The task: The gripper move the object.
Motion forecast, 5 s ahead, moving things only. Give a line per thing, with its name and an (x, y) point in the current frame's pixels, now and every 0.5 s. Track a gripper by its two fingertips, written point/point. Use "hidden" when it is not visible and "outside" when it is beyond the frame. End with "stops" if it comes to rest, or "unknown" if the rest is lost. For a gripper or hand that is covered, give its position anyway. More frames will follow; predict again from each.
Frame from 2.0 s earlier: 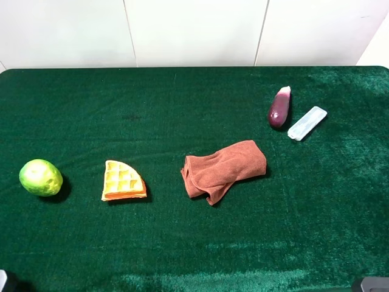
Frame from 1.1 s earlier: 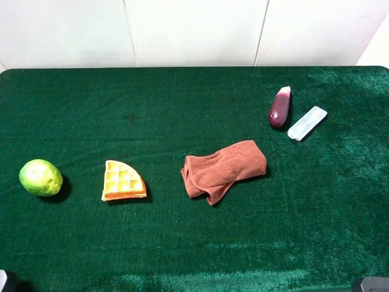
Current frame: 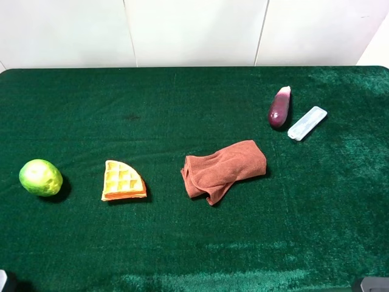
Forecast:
translucent white plastic case: (308, 123) (308, 123) (308, 123) (308, 123) (308, 123) (308, 123) (309, 124) (312, 125) (314, 125) (316, 121) (323, 105)
black robot gripper: outside outside (334, 56)/(385, 84) (319, 75)/(364, 102) (303, 93)/(344, 117) (297, 103)/(336, 125) (297, 114)/(331, 132) (300, 121)/(325, 133) (303, 126)/(320, 134) (304, 122)/(321, 129) (310, 108)/(329, 113)

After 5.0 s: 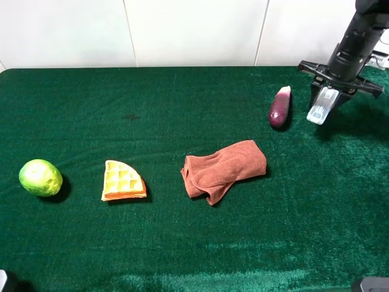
translucent white plastic case: (323, 105) (322, 89) (299, 68) (253, 75) (223, 89) (208, 105) (206, 116) (204, 123) (202, 129) (205, 130) (207, 131)
black robot gripper: (310, 108)/(329, 113) (309, 93)/(329, 99) (283, 75)/(304, 80) (239, 81)/(260, 86) (211, 93)/(229, 99) (198, 106)/(215, 113) (196, 116)/(213, 123) (194, 123)/(210, 129) (191, 126)/(209, 133) (185, 116)/(216, 129) (184, 105)/(228, 119)

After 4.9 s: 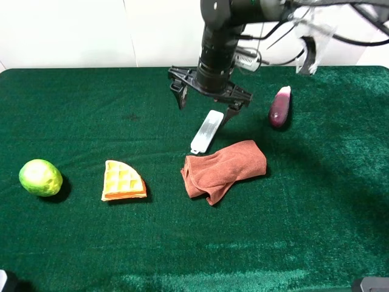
black robot gripper: (181, 109)/(221, 126) (197, 92)/(248, 97) (229, 56)/(284, 48) (290, 59)/(353, 39) outside outside outside outside outside outside outside

